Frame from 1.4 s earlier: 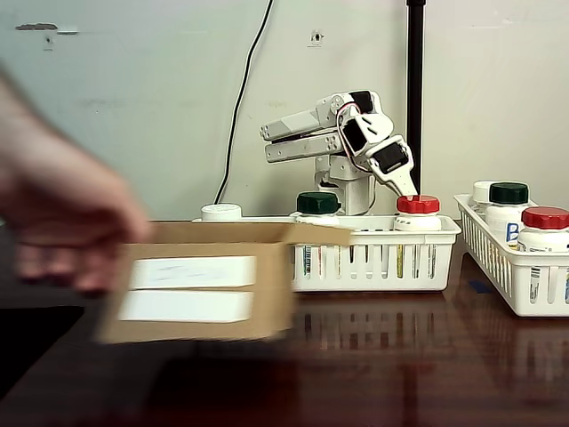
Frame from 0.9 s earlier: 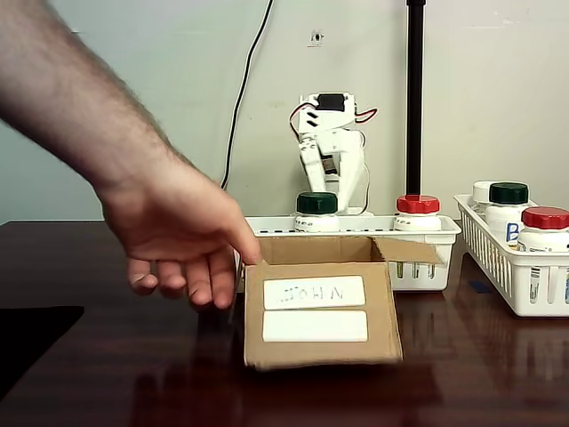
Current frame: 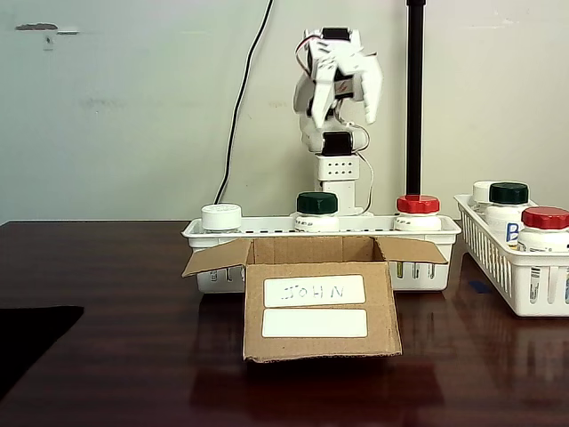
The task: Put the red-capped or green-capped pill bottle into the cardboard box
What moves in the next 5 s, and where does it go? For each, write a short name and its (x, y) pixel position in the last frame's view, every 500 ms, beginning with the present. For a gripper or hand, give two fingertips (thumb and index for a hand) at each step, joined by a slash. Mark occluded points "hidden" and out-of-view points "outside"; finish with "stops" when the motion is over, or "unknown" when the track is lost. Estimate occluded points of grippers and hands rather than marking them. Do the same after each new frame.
green-capped pill bottle: (317, 238) (317, 238) (325, 183) (282, 231) (279, 271) stops
red-capped pill bottle: (543, 257) (543, 257) (543, 257) (543, 257) (543, 257) (543, 257) (541, 255) (536, 239) (453, 193) (370, 146) (353, 191)
white robot gripper: (318, 127)/(370, 123) (413, 116)/(469, 113) (477, 145)/(532, 141) (529, 188)/(567, 175) (526, 224)/(567, 211) (535, 234)/(567, 218) (520, 250)/(559, 229) (517, 233)/(553, 212) (426, 186)/(477, 173) (336, 138)/(401, 134) (319, 183)/(385, 179)
human hand: outside (252, 181)/(279, 164) (315, 160)/(339, 145) (270, 206)/(310, 186) (262, 247)/(310, 225) (218, 237)/(270, 213) (208, 231)/(261, 210) (87, 182)/(59, 190) outside outside outside

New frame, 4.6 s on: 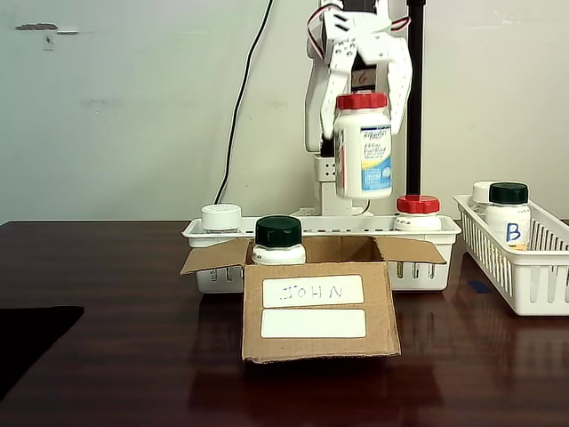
cardboard box labeled JOHN: (318, 298) (318, 298) (318, 298) (218, 300) (118, 303) (18, 305) (4, 301) hidden (3, 288) stops
red-capped pill bottle: (363, 146) (350, 202) (343, 259) hidden hidden hidden hidden hidden hidden hidden hidden
white robot gripper: (327, 138)/(394, 134) (317, 194)/(382, 190) (310, 251)/(373, 248) (318, 203)/(370, 200) (326, 155)/(366, 153) (333, 108)/(362, 105) (345, 139)/(355, 139) (349, 176)/(360, 176) (350, 209)/(362, 208) (353, 223)/(367, 222) (358, 229)/(370, 227)

